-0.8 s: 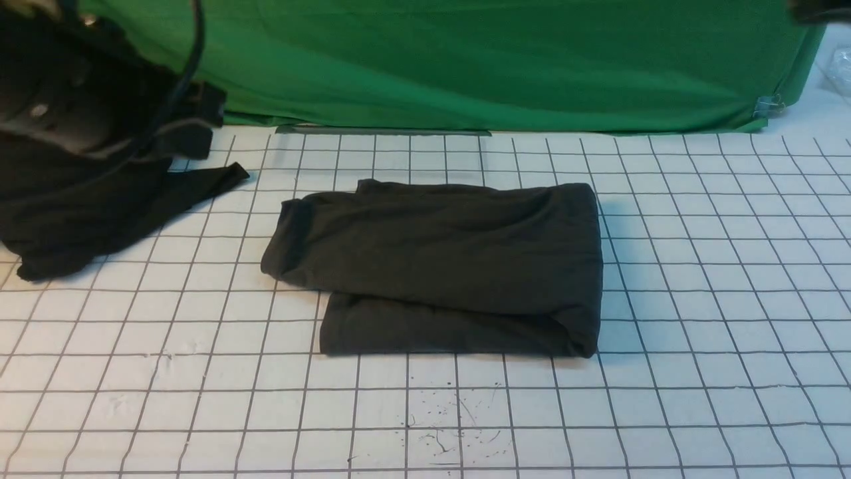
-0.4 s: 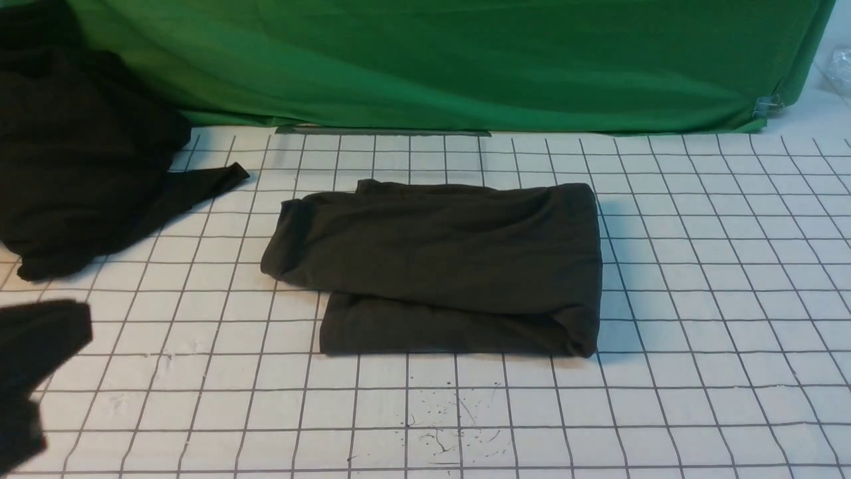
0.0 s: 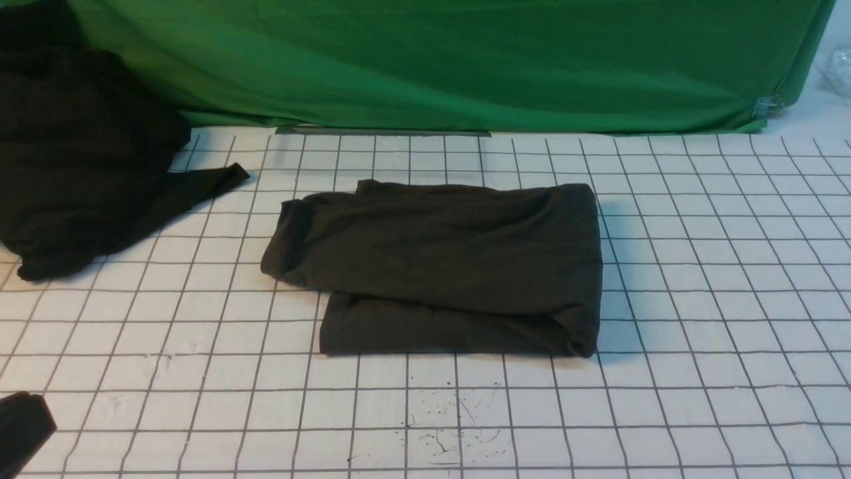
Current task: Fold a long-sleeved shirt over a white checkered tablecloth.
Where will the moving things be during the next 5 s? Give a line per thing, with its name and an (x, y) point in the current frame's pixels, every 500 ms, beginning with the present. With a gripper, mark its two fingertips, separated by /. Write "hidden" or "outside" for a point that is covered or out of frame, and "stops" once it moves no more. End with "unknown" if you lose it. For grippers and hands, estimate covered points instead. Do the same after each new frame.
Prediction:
robot's left gripper: (31, 414)/(32, 414) (29, 411)/(30, 411) (17, 393)/(18, 394) outside (5, 436)/(7, 436) stops

